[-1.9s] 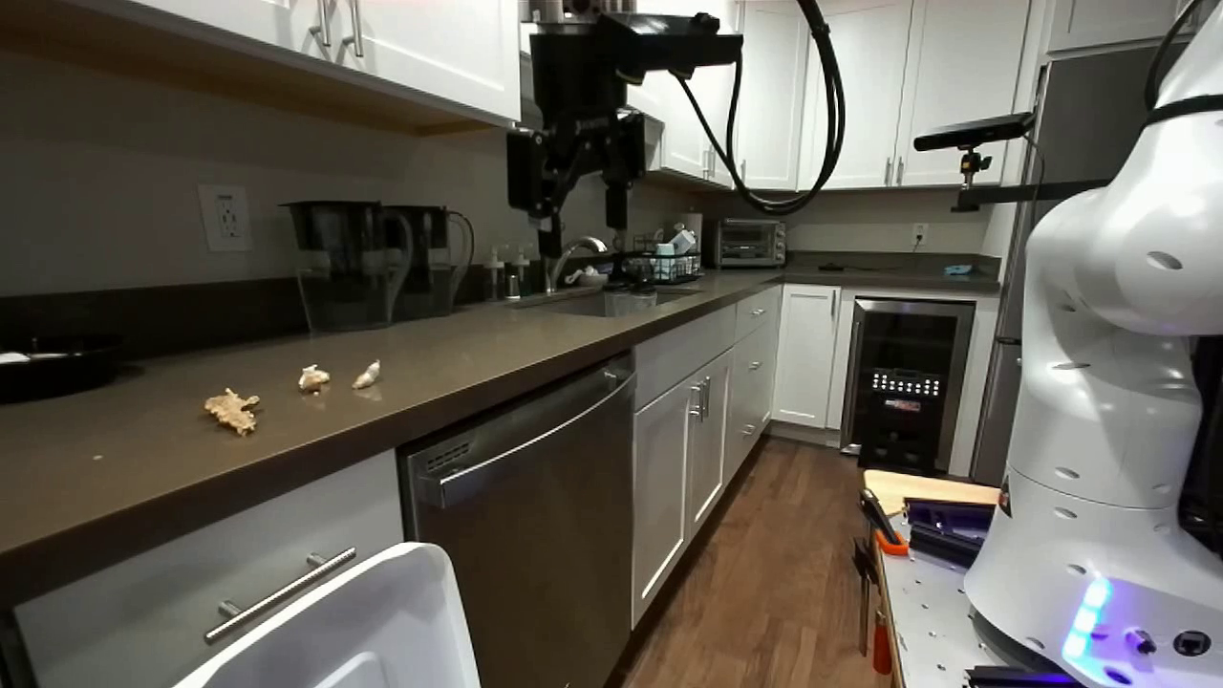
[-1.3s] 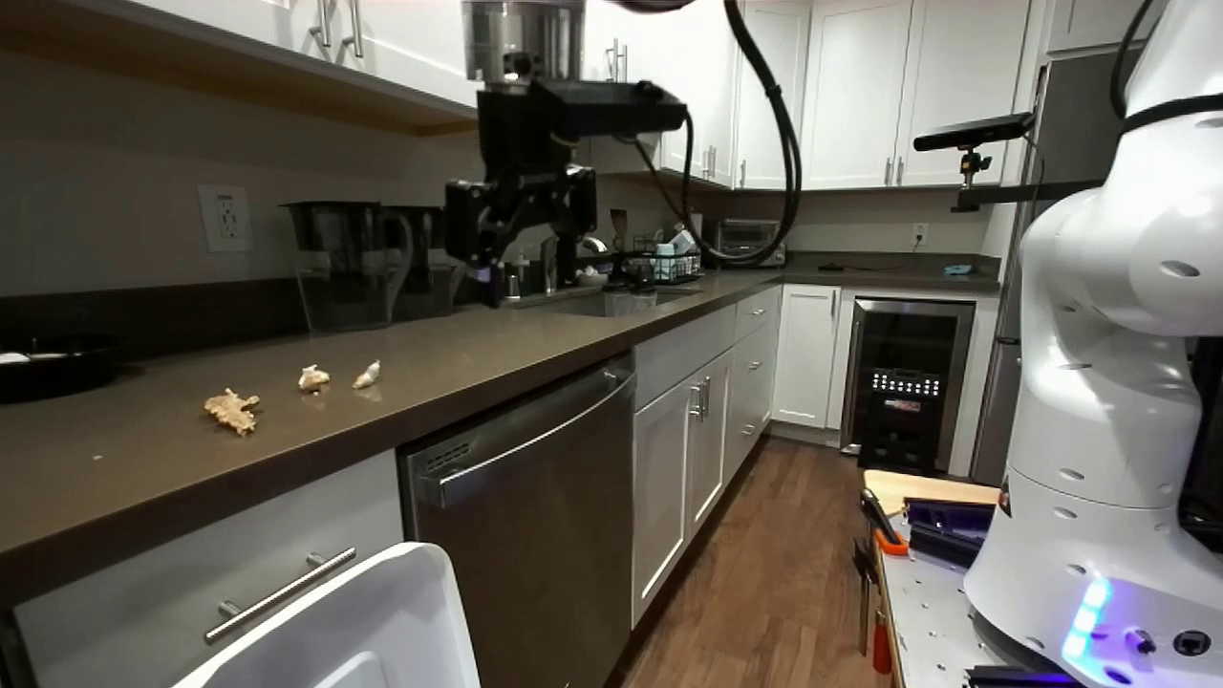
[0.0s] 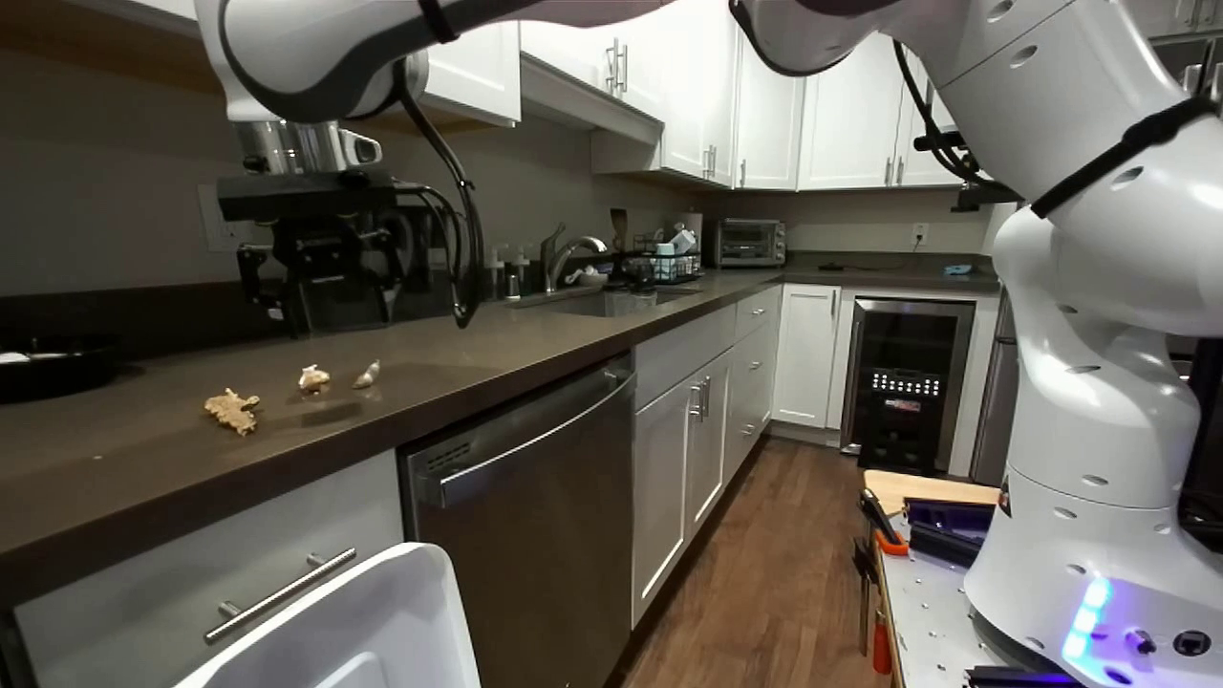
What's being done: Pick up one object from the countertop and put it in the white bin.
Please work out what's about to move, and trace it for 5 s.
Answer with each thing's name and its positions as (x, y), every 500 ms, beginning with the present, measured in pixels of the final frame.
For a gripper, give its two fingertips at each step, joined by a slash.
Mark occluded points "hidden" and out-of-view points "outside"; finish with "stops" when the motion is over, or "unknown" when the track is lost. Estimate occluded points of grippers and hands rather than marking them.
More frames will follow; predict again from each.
gripper: (383, 321)/(300, 336) (380, 327)/(299, 342) (403, 326)/(329, 336) (405, 355)/(334, 359) (416, 355)/(353, 357) (417, 365)/(371, 367) (415, 377)/(360, 379) (397, 385)/(373, 385) (367, 377)/(363, 377) (341, 325)/(331, 325) (390, 316)/(347, 316)

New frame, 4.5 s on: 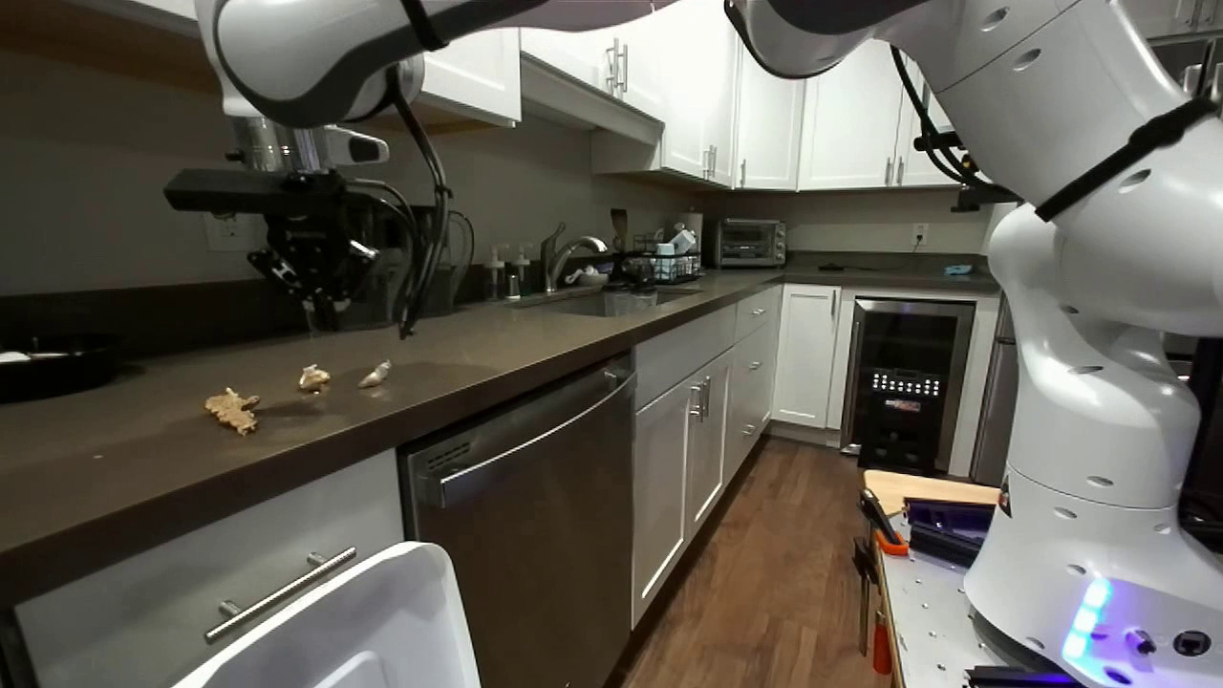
small pointed white seashell: (376, 375) (376, 375) (376, 375) (376, 375) (377, 375) (379, 375) (381, 375) (379, 373) (366, 365) (352, 357) (331, 331)
gripper: (339, 329)/(331, 329) (387, 315)/(346, 314) (422, 345)/(361, 347) (415, 367)/(376, 365) (414, 369)/(357, 366) (405, 376)/(358, 372) (392, 377)/(374, 375) (394, 379)/(378, 376) (400, 384)/(383, 381) (391, 385)/(381, 383) (344, 340)/(330, 339)

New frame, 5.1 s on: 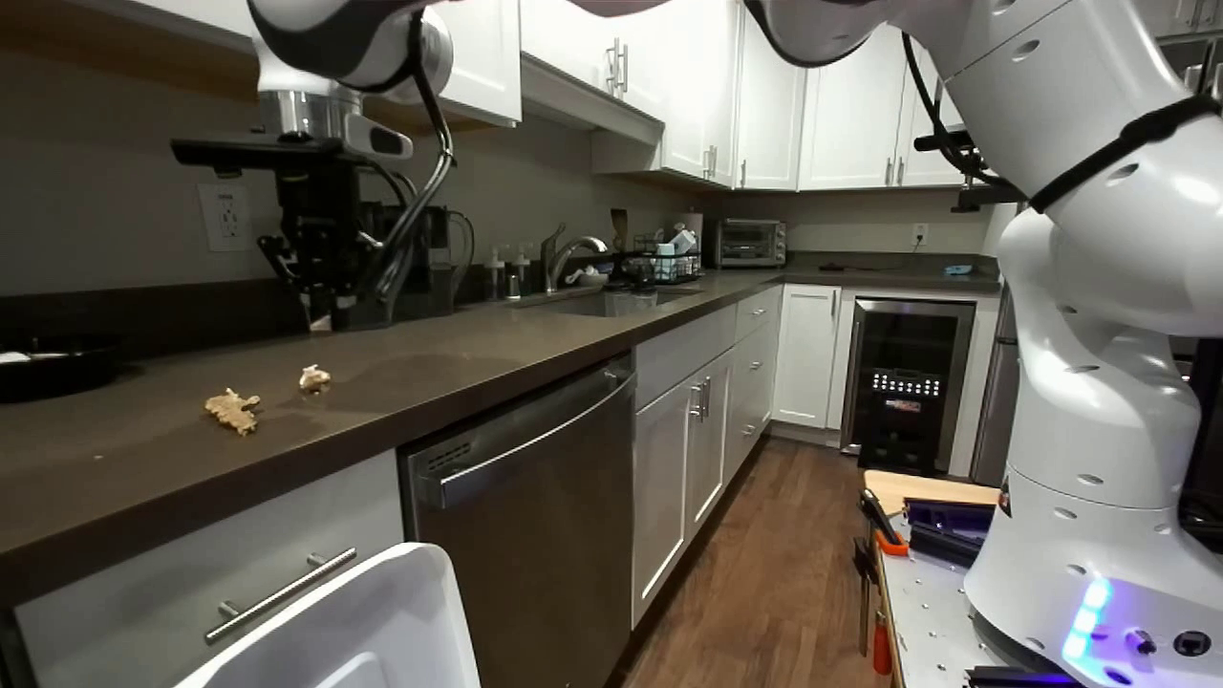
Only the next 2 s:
small pointed white seashell: (325, 321) (324, 303) (364, 358) (403, 501) hidden
gripper: (340, 330)/(325, 329) (340, 313)/(320, 313) (383, 347)/(360, 349) (430, 352)/(373, 362) (458, 339)/(351, 358)

